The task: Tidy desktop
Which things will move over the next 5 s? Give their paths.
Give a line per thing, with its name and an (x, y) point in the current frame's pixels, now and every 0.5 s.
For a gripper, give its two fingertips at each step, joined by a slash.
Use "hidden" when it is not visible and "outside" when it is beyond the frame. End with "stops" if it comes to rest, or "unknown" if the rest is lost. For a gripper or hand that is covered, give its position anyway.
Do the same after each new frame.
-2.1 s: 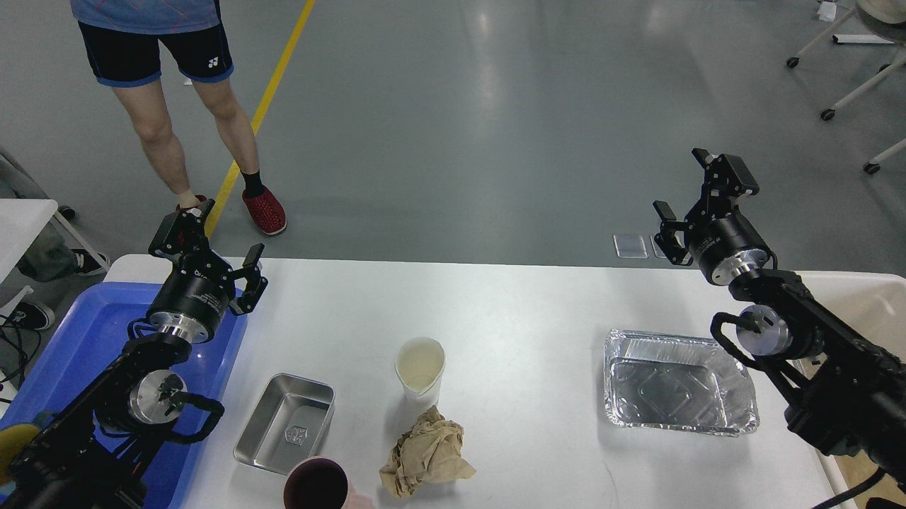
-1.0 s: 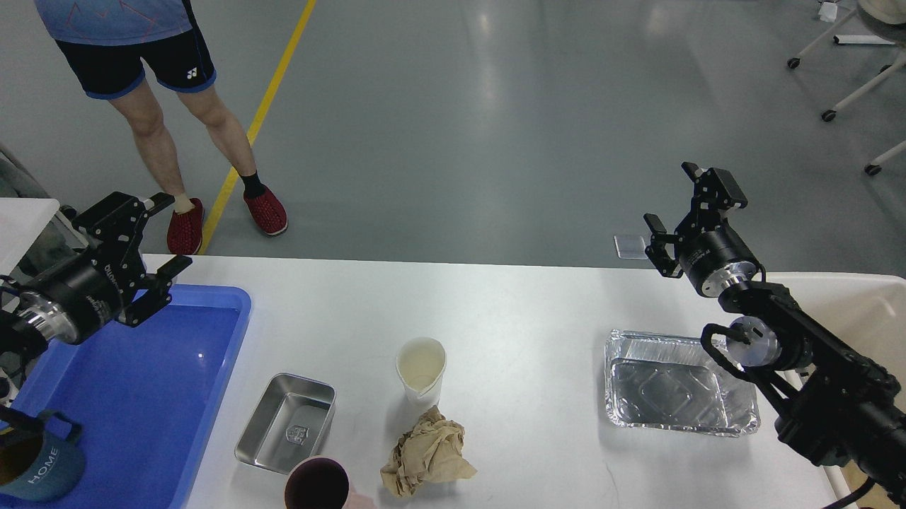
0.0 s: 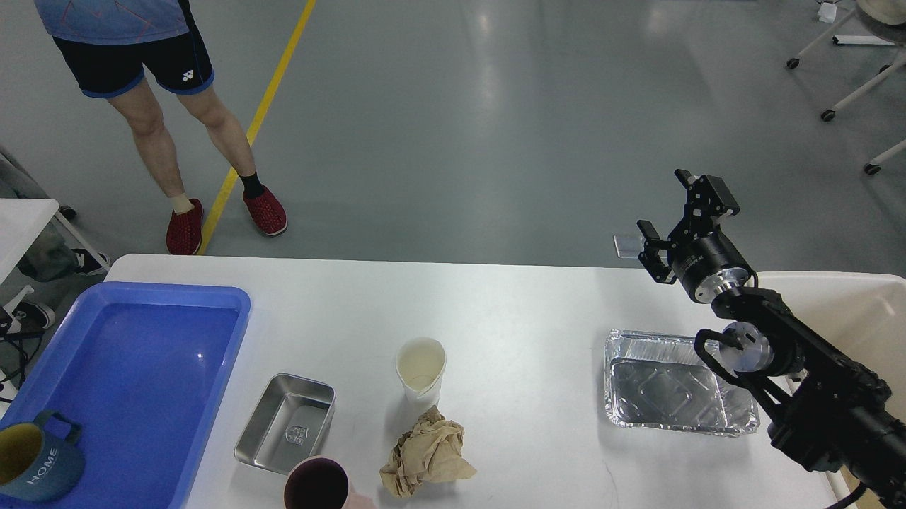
pink mug: (323, 492) (323, 492) (323, 492) (323, 492) (323, 492) (322, 492) (320, 493) (319, 493) (309, 447) (176, 399) (54, 371)
robot's left gripper: (40, 331)/outside (89, 355)/(45, 409) (264, 430)/(220, 456) (317, 460)/(271, 479) (313, 467)/(268, 484) (325, 487)/(287, 500) (300, 508)/outside (291, 505)/(291, 505) (300, 449)/(300, 449) (125, 403)/(125, 403) (20, 384)/(19, 385)
robot's right gripper: (677, 167)/(642, 213) (673, 169)/(638, 215) (664, 172)/(631, 218) (665, 174)/(631, 220) (667, 175)/(633, 221) (668, 182)/(635, 227) (668, 186)/(636, 232) (668, 193)/(635, 238) (667, 192)/(635, 237) (660, 193)/(628, 238) (644, 197)/(612, 241)

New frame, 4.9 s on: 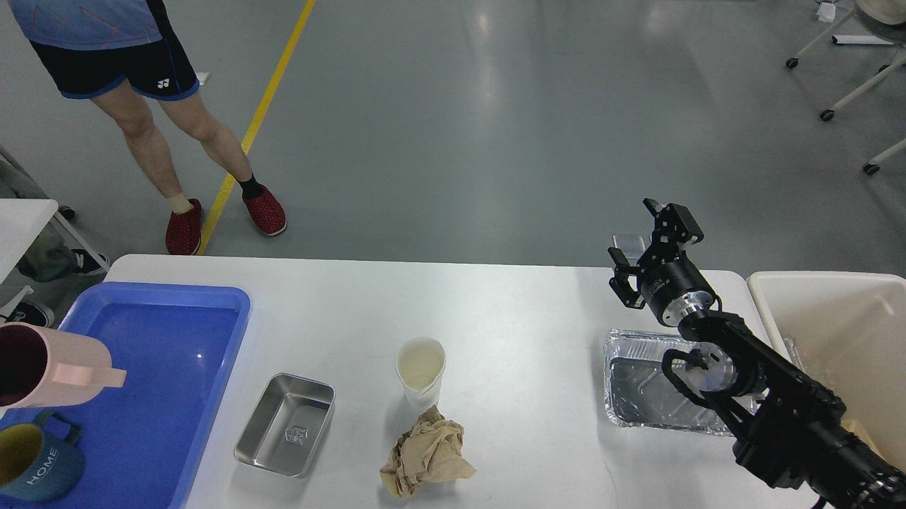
pink mug: (50, 366) (81, 406) (113, 445) (125, 460) (130, 452) stops
robot's left gripper: (10, 380)/(10, 380) (67, 427)/(65, 428) (93, 459)/(88, 462) (106, 472)/(81, 486) (121, 456)/(69, 487) (124, 451)/(60, 491) (120, 448)/(56, 489) (123, 449)/(59, 490) (128, 452)/(64, 492) (112, 374)/(49, 411) (86, 309)/(21, 343)
robot's right gripper: (645, 197)/(613, 241) (648, 197)/(616, 242) (648, 195)/(616, 239) (649, 197)/(617, 241) (648, 198)/(617, 242) (648, 199)/(617, 243) (645, 202)/(614, 246) (643, 199)/(612, 243) (633, 173)/(598, 218) stops

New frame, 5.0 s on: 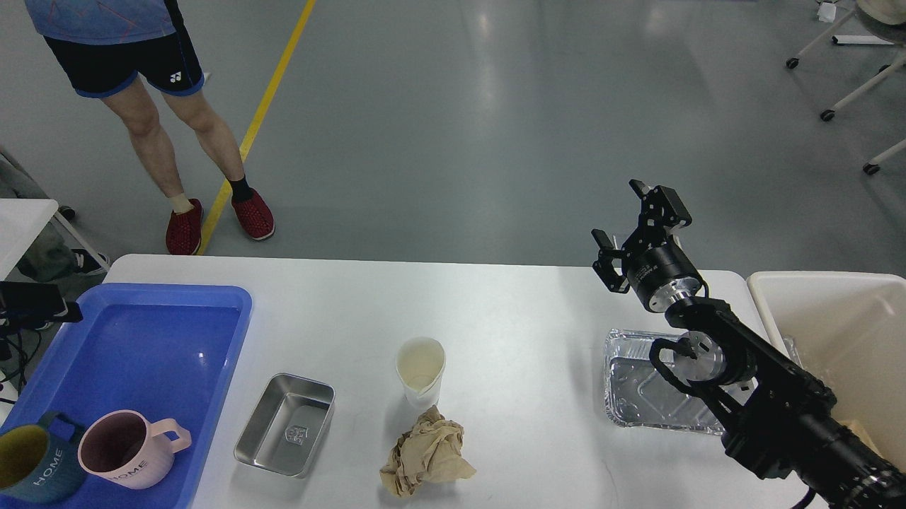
small steel container: (286, 424) (286, 424) (286, 424) (286, 424) (289, 426) (266, 387) (242, 347) (121, 285) (76, 252) (98, 299) (115, 331)
robot's left gripper: (81, 310)/(16, 345) (232, 348)/(176, 367) (261, 372)/(207, 385) (292, 399)/(241, 410) (283, 419)/(271, 422) (262, 430)/(262, 430) (211, 352)/(211, 352) (73, 285)/(73, 285) (52, 272)/(52, 272) (79, 331)/(78, 331) (90, 359)/(88, 361)

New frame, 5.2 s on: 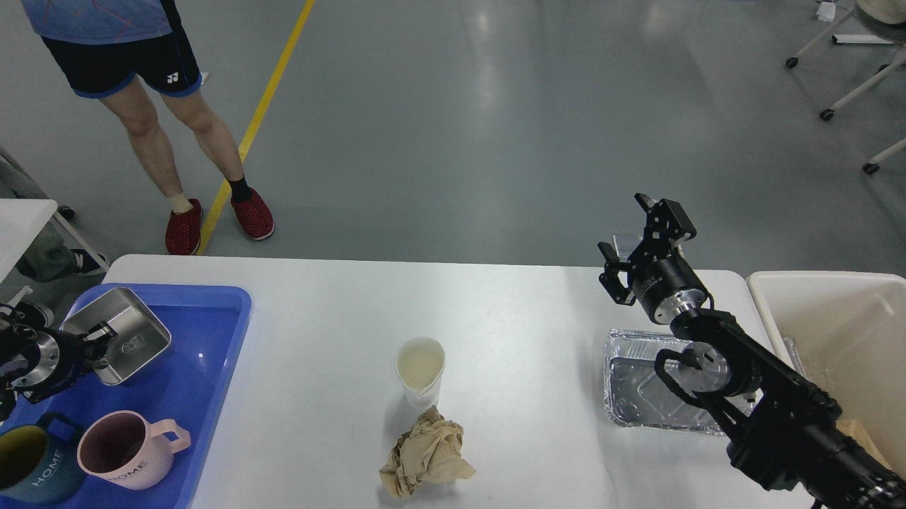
small steel container: (119, 335) (136, 344) stops
robot's left gripper: (106, 355)/(84, 373) (115, 338)/(68, 380) (116, 325)/(71, 368) (150, 255)/(106, 295) (226, 174)/(197, 222) (260, 113)/(275, 178) (250, 163)/(290, 212) (256, 191)/(297, 235) (241, 192)/(284, 234) (255, 210)/(295, 251) (267, 213)/(306, 255)
robot's right gripper: (636, 191)/(602, 236) (636, 192)/(602, 236) (636, 191)/(602, 236) (634, 189)/(601, 234) (633, 192)/(600, 236) (632, 190)/(599, 235) (632, 192)/(599, 237) (632, 192)/(599, 237) (649, 185)/(621, 233) (727, 261)/(733, 316) (862, 282)/(885, 342)

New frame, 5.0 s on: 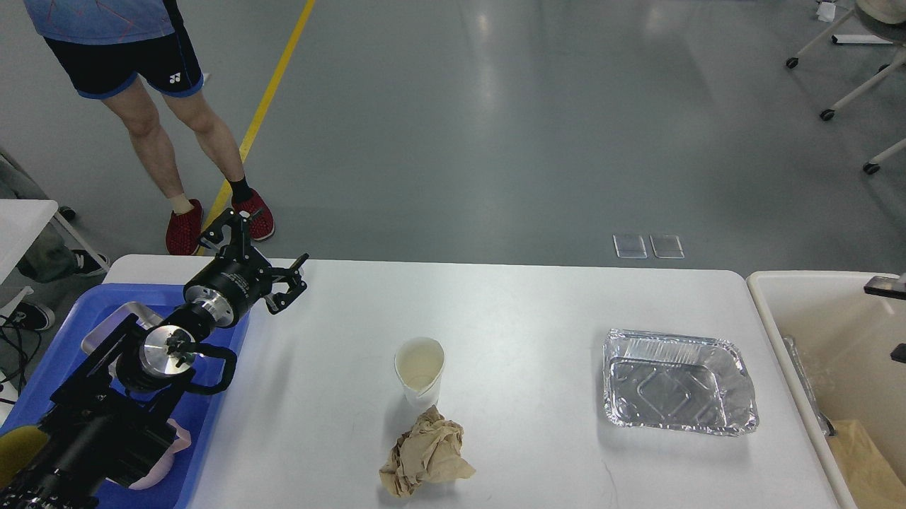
aluminium foil tray: (679, 382) (679, 382) (679, 382) (679, 382) (679, 382) (664, 364) (645, 295) (597, 238) (537, 222) (525, 246) (528, 276)
robot's left gripper: (267, 213)/(306, 255) (275, 218)/(313, 260) (275, 230)/(312, 271) (274, 233)/(311, 274) (271, 241)/(308, 282) (268, 246)/(306, 287) (267, 248)/(304, 288) stops
robot's right gripper: (862, 282)/(885, 342) outside (795, 365)/(831, 409) (751, 386)/(786, 427) (712, 387)/(730, 404) (707, 402)/(707, 402) (690, 313)/(690, 313) (642, 267)/(642, 267) (584, 249)/(584, 249) (584, 283)/(584, 283) (594, 303)/(594, 303)

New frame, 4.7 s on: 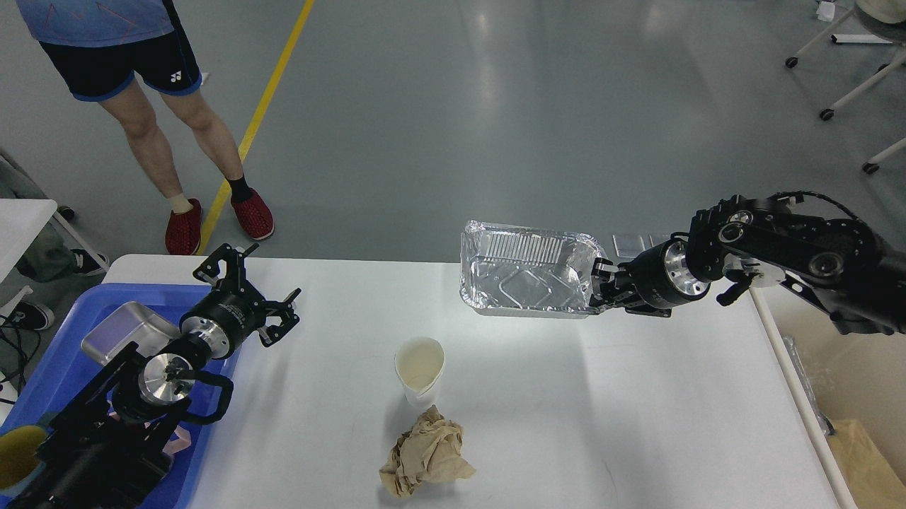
aluminium foil tray: (532, 270) (525, 281) (520, 288) (520, 286) (521, 284) (523, 283) (525, 283) (528, 282) (532, 282) stops
white paper cup: (420, 372) (420, 372) (420, 372) (420, 372) (420, 372) (420, 372) (420, 372) (419, 373) (418, 374) (412, 376) (322, 357)
robot's left gripper: (261, 249)/(298, 289) (266, 250)/(301, 292) (276, 235)/(297, 288) (212, 271)/(192, 327) (163, 268)/(128, 319) (334, 336)/(289, 359) (386, 339)/(343, 360) (402, 349)/(362, 370) (402, 376)/(394, 380) (398, 383)/(397, 383) (316, 364)/(316, 364)
robot's right gripper: (588, 301)/(588, 301) (584, 306)/(584, 306) (576, 322)/(576, 322) (575, 320)/(575, 320) (576, 318)/(576, 318) (580, 316)/(580, 316) (580, 319)/(580, 319) (583, 321)/(583, 321) stops

